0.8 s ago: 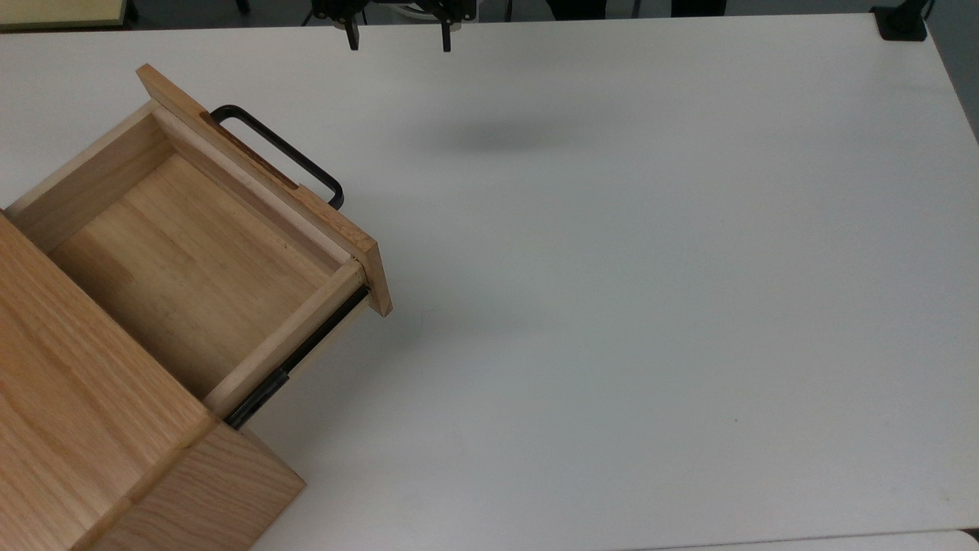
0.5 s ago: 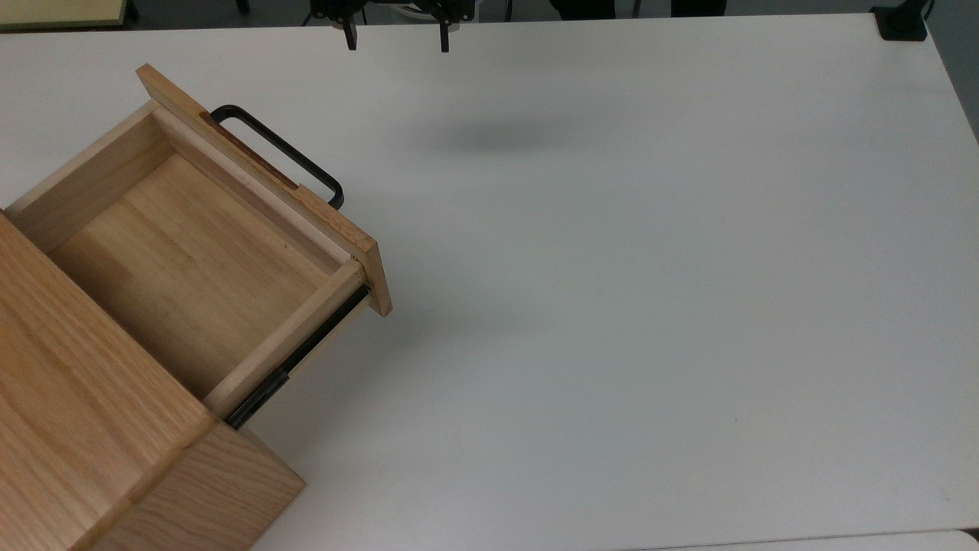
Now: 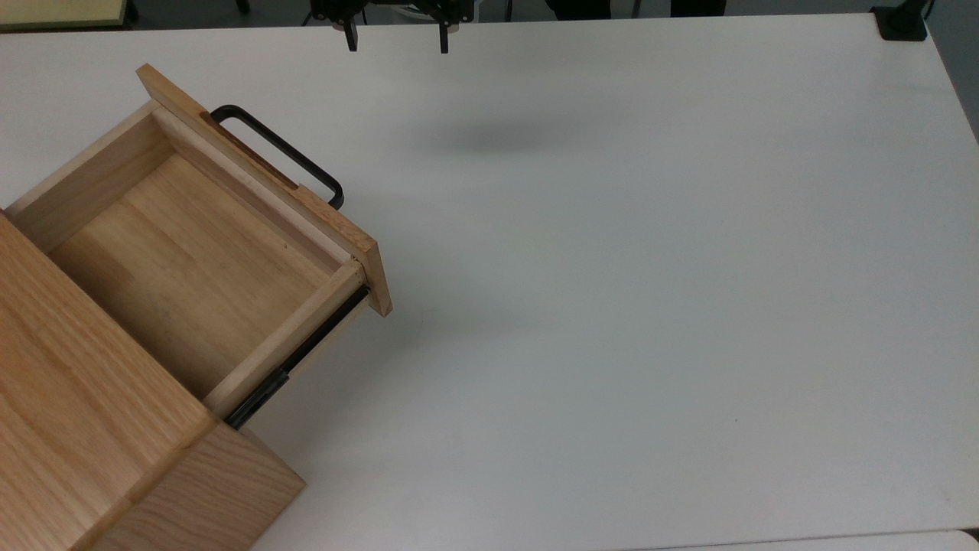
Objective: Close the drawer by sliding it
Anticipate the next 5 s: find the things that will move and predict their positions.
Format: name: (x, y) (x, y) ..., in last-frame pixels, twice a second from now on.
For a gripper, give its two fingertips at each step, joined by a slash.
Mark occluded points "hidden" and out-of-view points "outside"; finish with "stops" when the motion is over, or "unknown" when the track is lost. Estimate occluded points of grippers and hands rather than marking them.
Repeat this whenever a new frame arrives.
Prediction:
wooden drawer with black handle: (193, 248) (193, 248) (193, 248) (193, 248) (193, 248) (183, 257) (125, 308) (56, 369) (30, 393) stops
gripper: (359, 48)/(442, 50) (388, 60)/(415, 60) (401, 69)/(404, 70) (387, 108)/(390, 109) (345, 159)/(346, 160) (304, 179)/(305, 180) (244, 225)/(245, 225) (162, 274)/(163, 275) (132, 292)/(132, 292) (129, 296)/(129, 296) (230, 304)/(231, 305)

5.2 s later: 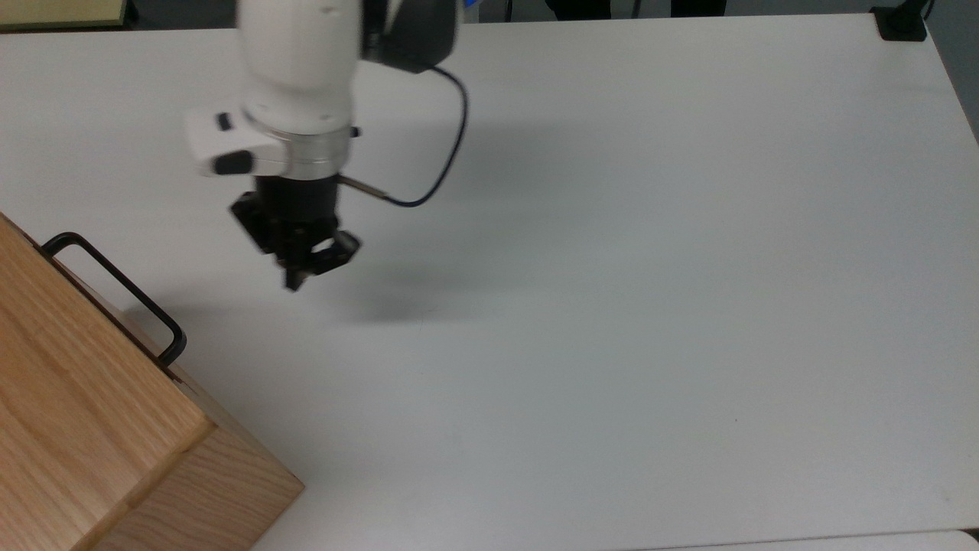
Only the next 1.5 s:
gripper: (295, 285)/(296, 286) (395, 169)/(396, 169) (408, 71)/(409, 71) (354, 27)/(400, 33)

